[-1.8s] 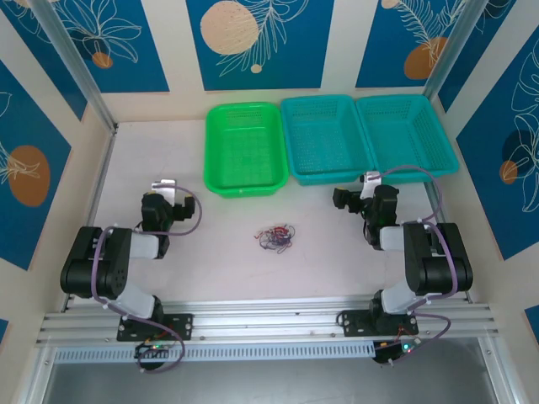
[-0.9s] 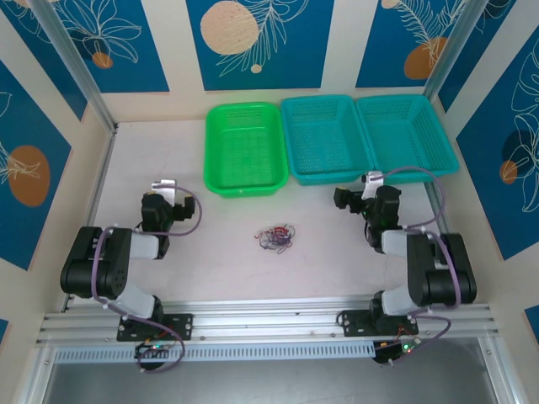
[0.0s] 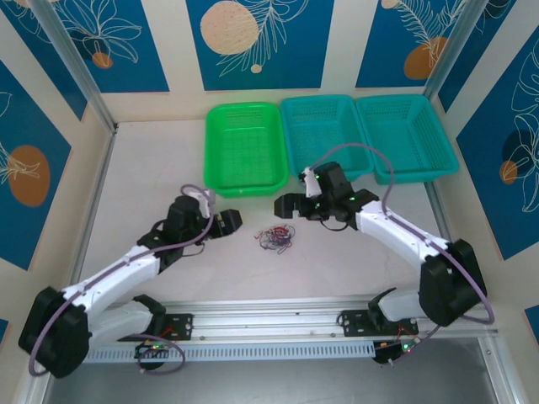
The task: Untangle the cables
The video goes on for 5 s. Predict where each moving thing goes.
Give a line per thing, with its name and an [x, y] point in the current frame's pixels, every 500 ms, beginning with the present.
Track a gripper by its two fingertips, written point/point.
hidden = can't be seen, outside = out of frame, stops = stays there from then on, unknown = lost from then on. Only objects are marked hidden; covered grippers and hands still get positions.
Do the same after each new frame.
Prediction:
red cable: [269, 233] [269, 229] [263, 221] [256, 216] [249, 219] [233, 226] [236, 224] [235, 218] [227, 218] [222, 221] [219, 222]
red cable: [280, 235] [279, 232] [272, 225] [265, 220] [257, 224] [237, 232] [243, 233] stops
white cable: [275, 234] [273, 230] [268, 221] [262, 214] [255, 219] [239, 229] [244, 232] [244, 226] [241, 225] [243, 229] [243, 231]
purple cable: [275, 241] [275, 240] [271, 235] [267, 231] [258, 234] [239, 239] [246, 240] [248, 236] [247, 235] [253, 237] [258, 241]
dark blue cable: [279, 238] [277, 235] [271, 230] [264, 226] [257, 229] [239, 236] [246, 237] [248, 232] [247, 230] [253, 231] [256, 232]
robot's left gripper: [225, 220]/[240, 216] [232, 231]/[246, 226] [235, 223]/[247, 210] [243, 208]/[245, 205] [245, 206]/[245, 206] [220, 208]/[220, 208] [231, 214]/[231, 214] [234, 204]/[234, 204] [182, 176]/[183, 176] [197, 200]/[197, 200] [203, 205]/[203, 205]
robot's right gripper: [277, 209]/[300, 210] [275, 234]/[276, 234] [271, 220]/[272, 220] [267, 218]/[268, 218] [267, 218]/[268, 218] [308, 235]/[314, 238] [255, 232]/[269, 223] [231, 219]/[236, 215] [267, 225]/[272, 223] [276, 215]/[287, 211] [246, 229]/[259, 211]

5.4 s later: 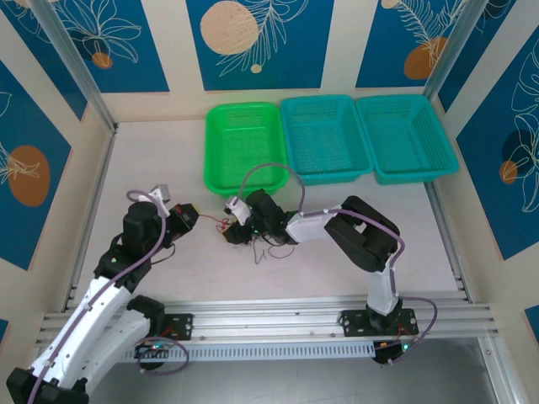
red cable: [217, 222] [226, 221] [248, 212] [251, 220] [236, 211] [216, 197] [207, 184] [219, 170] [230, 156] [235, 153] [235, 154]
red cable: [243, 230] [267, 233] [292, 238] [294, 243] [305, 244] [320, 243] [327, 242] [316, 240] [306, 237] [288, 233] [273, 231]
white cable: [242, 231] [254, 232] [279, 235] [280, 239] [293, 237] [311, 232] [320, 229] [308, 225] [297, 222] [280, 218] [266, 217]
purple cable: [263, 245] [278, 256] [299, 263] [303, 269] [301, 266] [299, 260] [296, 256] [291, 258] [286, 260] [276, 263] [267, 266]
dark blue cable: [257, 234] [271, 243] [291, 247] [295, 252] [303, 249] [315, 244] [320, 240] [310, 239] [300, 239] [283, 238] [270, 239]
robot's left gripper: [196, 207]/[196, 207] [179, 221]/[179, 221] [200, 208]/[213, 213] [251, 214]/[256, 241] [251, 222]/[251, 223] [233, 215]/[233, 215] [194, 189]/[195, 189] [229, 157]/[230, 157] [223, 128]/[243, 131] [224, 159]/[241, 167] [241, 204]/[257, 212]
robot's right gripper: [224, 232]/[228, 226] [244, 221]/[245, 220] [269, 225]/[270, 224] [270, 237]/[271, 236] [266, 232]/[269, 229] [284, 221]/[285, 220] [333, 232]/[334, 232] [314, 232]/[315, 232] [301, 230]/[302, 230] [278, 228]/[279, 227] [264, 233]/[265, 232]

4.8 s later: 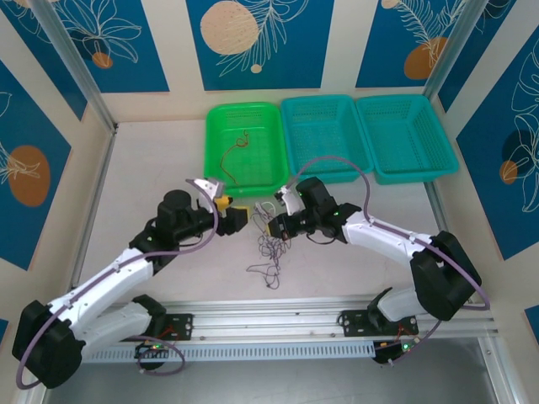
red cable: [274, 231] [271, 232] [274, 236] [277, 239] [281, 237] [285, 234] [287, 233] [287, 234] [286, 233] [283, 226] [270, 206]
white cable: [266, 216] [267, 217] [272, 223] [276, 228] [279, 231] [281, 234] stops
dark blue cable: [270, 238] [269, 241] [272, 246] [275, 252] [280, 248] [284, 245] [285, 244] [285, 245] [285, 244] [286, 240] [289, 239]
robot's left gripper: [233, 199]/[249, 208] [256, 210]/[256, 210] [244, 209]/[251, 211] [267, 221]/[276, 222] [260, 216]/[260, 216] [230, 215]/[241, 215] [254, 202]/[262, 205] [270, 222]/[277, 223] [276, 218]/[276, 218] [261, 205]/[261, 205] [269, 197]/[269, 197]
robot's right gripper: [267, 230]/[268, 229] [264, 232]/[265, 231] [286, 232]/[286, 232] [271, 239]/[272, 239] [273, 226]/[273, 226] [289, 228]/[290, 228] [284, 231]/[285, 231] [283, 232]/[283, 232] [284, 234]/[287, 234] [290, 241]/[301, 240] [266, 224]/[282, 213]

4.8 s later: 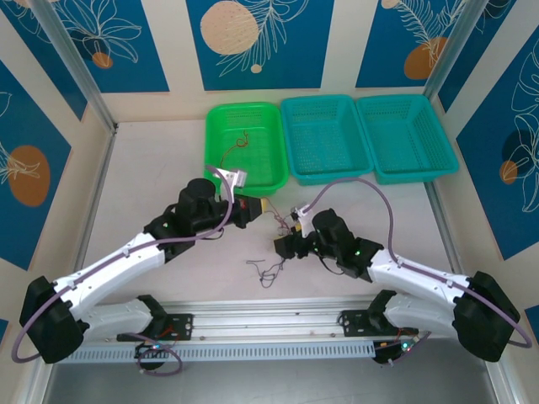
red cable: [280, 221] [259, 189] [237, 156] [248, 139] [254, 159] [252, 166] stops
white cable: [281, 237] [282, 235] [283, 236] [285, 235] [286, 235] [286, 235] [286, 235] [283, 237] [281, 233] [276, 231] [268, 229]
purple cable: [269, 267] [271, 266] [273, 266] [274, 266] [274, 266] [274, 266] [274, 266] [271, 267] [281, 261] [283, 260] [279, 263]
dark blue cable: [287, 238] [290, 240] [293, 242] [294, 242] [294, 242] [294, 242] [294, 242] [292, 243] [300, 235] [294, 236] [283, 241]
robot's left gripper: [265, 202]/[265, 202] [261, 186]/[261, 186] [209, 126]/[209, 126] [224, 107]/[224, 107] [228, 126]/[246, 122] [217, 143]/[238, 143] [256, 227]/[273, 230] [264, 238]/[272, 239] [268, 238]/[268, 238] [247, 226]/[247, 226] [251, 227]/[251, 227]
robot's right gripper: [276, 239]/[292, 229] [279, 218]/[288, 215] [295, 230]/[306, 228] [299, 216]/[320, 211] [306, 222]/[327, 217] [304, 219]/[326, 219] [294, 229]/[312, 231] [287, 235]/[303, 237] [297, 236]/[298, 237] [319, 227]/[333, 231] [258, 240]/[272, 229]

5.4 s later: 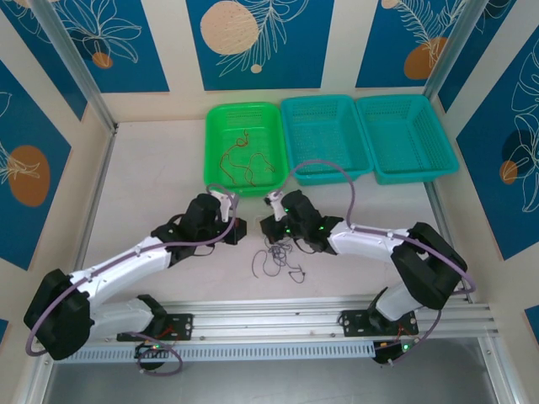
white cable: [264, 227] [265, 228] [253, 229] [241, 229] [229, 230] [215, 230] [200, 232] [193, 235] [191, 236] [183, 237] [174, 237]
purple cable: [278, 263] [282, 261] [270, 250] [258, 239] [252, 233] [255, 237] [254, 238] [243, 238] [234, 240] [254, 241] [298, 242]
dark blue cable: [280, 242] [291, 236] [296, 234] [301, 232] [304, 230] [302, 230] [311, 232] [321, 233] [322, 231] [322, 232] [328, 234]
robot's left gripper: [247, 226]/[247, 226] [228, 229]/[228, 229] [169, 223]/[169, 223] [179, 226]/[179, 226] [193, 220]/[193, 220] [187, 222]/[187, 222] [152, 225]/[152, 225] [157, 219]/[157, 219] [168, 217]/[168, 217] [144, 224]/[144, 224] [133, 226]/[133, 226]
robot's right gripper: [262, 222]/[262, 222] [298, 215]/[298, 215] [366, 218]/[367, 219] [351, 214]/[358, 219] [252, 230]/[269, 217] [243, 241]/[250, 234] [294, 230]/[294, 229] [290, 227]/[300, 225] [215, 245]/[225, 233] [241, 244]/[241, 244] [315, 227]/[315, 227]

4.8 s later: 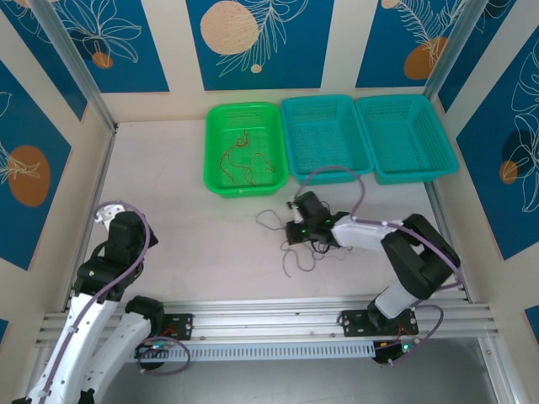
white cable: [175, 237] [173, 237] [220, 187] [266, 136] [313, 85] [316, 141] stops
purple cable: [286, 242] [316, 241] [312, 240] [309, 240] [306, 240] [306, 240] [306, 240] [306, 240] [303, 243] stops
dark blue cable: [323, 232] [335, 237] [336, 236] [337, 236] [338, 236] [338, 236] [338, 236] [339, 236] [327, 239] stops
robot's left gripper: [135, 226]/[135, 226] [131, 227]/[131, 227] [190, 164]/[190, 164] [267, 96]/[267, 96] [300, 64]/[300, 64] [288, 99]/[315, 105] [249, 85]/[281, 98] [251, 164]/[277, 185] [224, 198]/[253, 212] [220, 230]/[247, 235] [242, 224]/[265, 235]
robot's right gripper: [288, 232]/[289, 232] [315, 224]/[316, 224] [294, 212]/[307, 213] [324, 198]/[337, 201] [330, 203]/[344, 206] [332, 205]/[346, 209] [325, 211]/[341, 214] [344, 223]/[358, 230] [304, 232]/[305, 232] [277, 230]/[285, 229] [327, 232]/[339, 236]

